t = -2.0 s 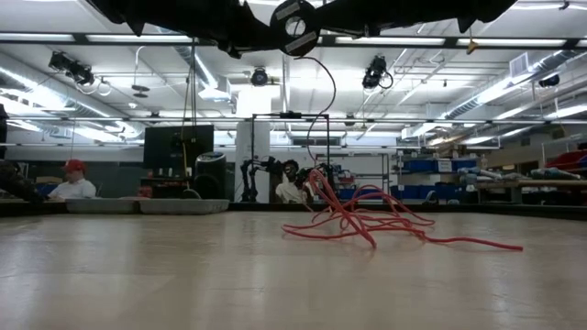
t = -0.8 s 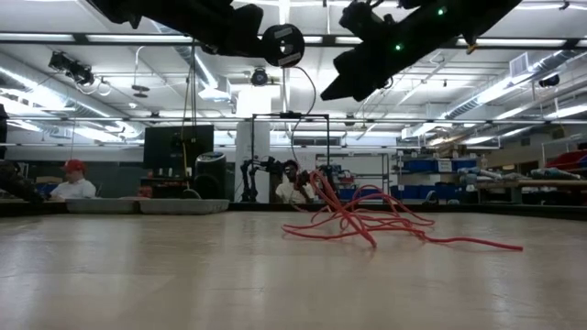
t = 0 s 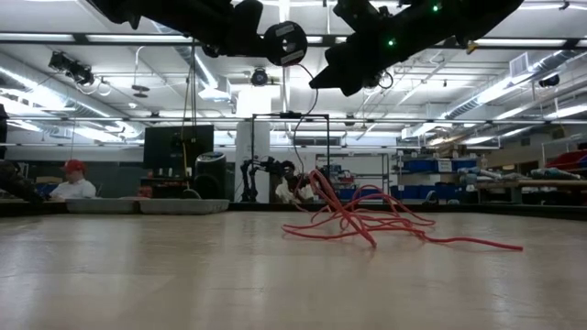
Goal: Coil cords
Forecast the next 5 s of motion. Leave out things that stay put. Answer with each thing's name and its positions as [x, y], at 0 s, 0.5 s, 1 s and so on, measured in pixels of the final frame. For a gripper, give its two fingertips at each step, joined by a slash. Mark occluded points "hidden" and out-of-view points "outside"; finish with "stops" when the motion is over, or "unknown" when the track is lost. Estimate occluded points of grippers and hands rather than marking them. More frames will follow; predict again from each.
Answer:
black spool: [285, 44] [288, 37] [292, 54] [295, 64] [299, 47] [300, 30] [300, 25] [300, 25] [301, 33] [298, 42] [295, 69]
robot's left gripper: [276, 54]/[276, 54] [280, 48]/[280, 48] [283, 59]/[283, 59] [281, 77]/[281, 77] [290, 57]/[290, 57] [291, 45]/[291, 45] [293, 39]/[293, 39] [293, 39]/[293, 39] [297, 48]/[297, 48] [288, 56]/[288, 56] [283, 82]/[283, 82]
robot's right gripper: [311, 85]/[314, 83] [309, 85]/[310, 85] [295, 59]/[295, 59] [318, 38]/[318, 38] [321, 103]/[325, 104] [306, 117]/[310, 116] [306, 112]/[309, 112] [305, 108]/[305, 108] [298, 93]/[298, 93] [282, 75]/[282, 75] [281, 71]/[281, 71]

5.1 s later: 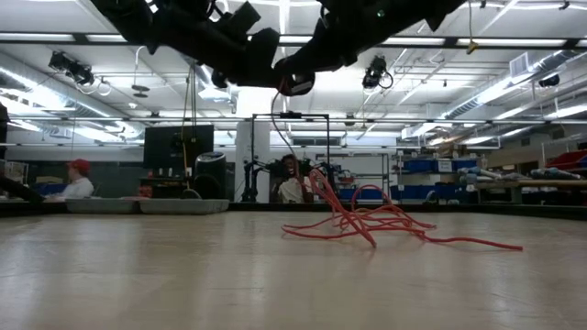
black spool: [294, 75] [298, 73] [301, 71] [303, 68] [301, 63] [306, 37] [309, 49] [307, 72] [308, 70] [310, 63] [310, 61]
robot's left gripper: [285, 85]/[285, 85] [290, 95]/[290, 95] [293, 87]/[293, 87] [296, 77]/[296, 77] [296, 71]/[296, 71] [299, 49]/[299, 49] [301, 66]/[301, 66] [300, 80]/[300, 80] [298, 82]/[298, 82] [301, 76]/[301, 76] [303, 70]/[303, 70]
robot's right gripper: [282, 72]/[282, 72] [281, 69]/[281, 69] [282, 65]/[282, 65] [280, 67]/[280, 67] [278, 57]/[278, 58] [297, 53]/[297, 54] [323, 32]/[324, 33] [328, 44]/[328, 45] [320, 38]/[319, 41] [313, 52]/[313, 54] [312, 50]/[312, 50]

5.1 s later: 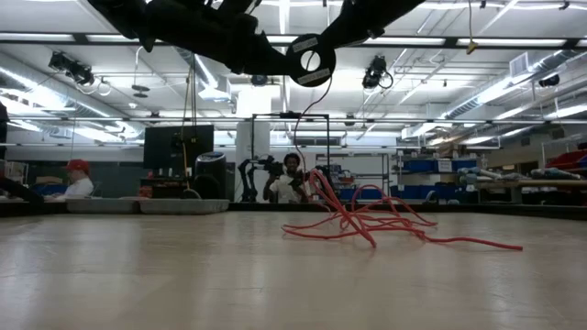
black spool: [310, 60] [305, 42] [301, 23] [296, 5] [306, 31] [315, 57] [305, 80] [297, 79] [299, 79] [301, 74] [298, 66]
robot's left gripper: [302, 71]/[302, 71] [290, 79]/[293, 79] [290, 74]/[292, 72] [288, 78]/[292, 76] [279, 90]/[279, 90] [278, 60]/[278, 60] [293, 45]/[293, 45] [307, 55]/[307, 55] [303, 59]/[308, 55] [303, 57]/[309, 52] [310, 44]/[313, 39]
robot's right gripper: [313, 52]/[313, 52] [318, 50]/[318, 50] [309, 10]/[309, 10] outside [312, 17]/[312, 17] [323, 52]/[323, 52] [308, 66]/[308, 66] [303, 67]/[303, 67] [304, 67]/[305, 67] [306, 62]/[306, 62] [303, 54]/[303, 54]

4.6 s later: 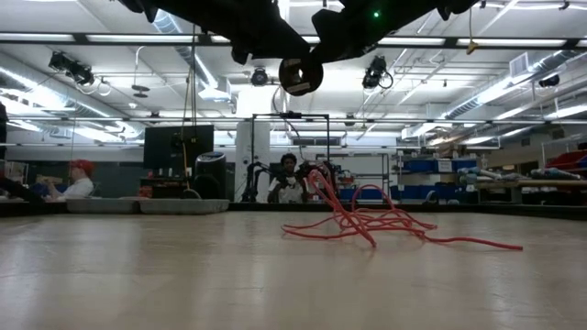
black spool: [301, 73] [297, 64] [293, 52] [301, 38] [305, 41] [303, 46] [301, 51] [300, 58] [305, 66] [306, 69] [303, 71]
robot's left gripper: [304, 54]/[310, 50] [310, 43]/[313, 39] [312, 57]/[315, 55] [303, 60]/[307, 58] [299, 64]/[302, 63] [296, 54]/[298, 52] [278, 58]/[281, 58] [275, 58]/[278, 60] [284, 42]/[288, 40] [279, 46]/[283, 47] [278, 61]/[280, 62]
robot's right gripper: [307, 62]/[307, 62] [303, 54]/[303, 54] [301, 43]/[301, 43] [310, 26]/[310, 26] [314, 32]/[314, 32] [316, 38]/[316, 38] [311, 43]/[311, 43] [307, 43]/[307, 43] [312, 54]/[312, 54] [312, 53]/[312, 53] [309, 65]/[309, 65]

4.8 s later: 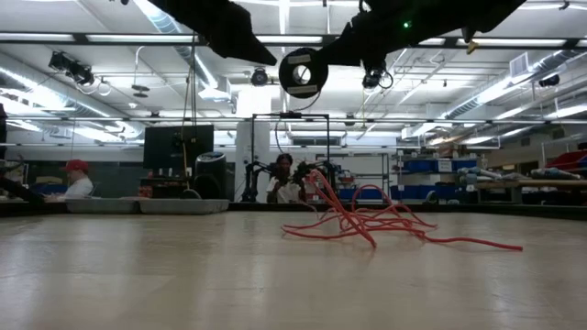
black spool: [304, 73] [301, 68] [298, 63] [299, 61] [302, 59] [304, 47] [304, 35] [305, 31] [305, 29] [307, 24] [307, 22]
robot's left gripper: [272, 60]/[276, 63] [282, 66]/[281, 66] [286, 59]/[285, 58] [294, 72]/[294, 72] [295, 70]/[295, 70] [295, 57]/[295, 57] [295, 46]/[295, 46] [296, 44]/[296, 44] [296, 45]/[296, 45] [298, 40]/[298, 40] [300, 36]/[300, 36]
robot's right gripper: [310, 60]/[310, 60] [309, 64]/[309, 64] [305, 52]/[305, 52] [304, 48]/[305, 48] [317, 29]/[319, 32] [334, 70]/[339, 70] [300, 92]/[307, 93] [295, 97]/[301, 97] [307, 118]/[311, 115] [302, 104]/[304, 103] [300, 100]/[301, 100]

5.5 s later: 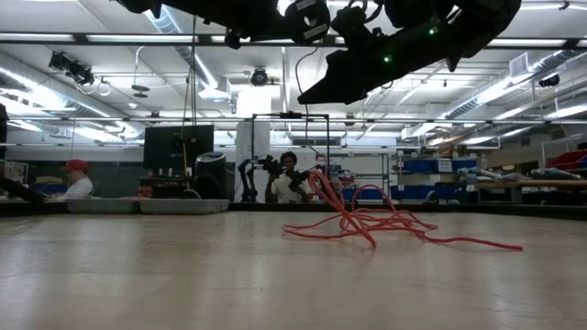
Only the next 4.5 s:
black spool: [307, 21] [303, 41] [298, 62] [299, 65] [306, 46] [304, 44] [304, 41] [305, 38] [307, 38] [305, 53]
robot's left gripper: [300, 34]/[300, 34] [295, 51]/[295, 51] [288, 72]/[289, 72] [289, 74]/[289, 74] [297, 58]/[297, 58] [294, 57]/[294, 57] [296, 57]/[296, 57] [298, 55]/[298, 55] [298, 59]/[298, 59] [294, 68]/[294, 68]
robot's right gripper: [300, 99]/[300, 99] [287, 76]/[287, 76] [296, 53]/[296, 53] [348, 72]/[348, 72] [337, 100]/[337, 100] [294, 91]/[294, 91] [290, 66]/[290, 66] [279, 57]/[279, 57] [284, 55]/[284, 55] [285, 47]/[285, 47]

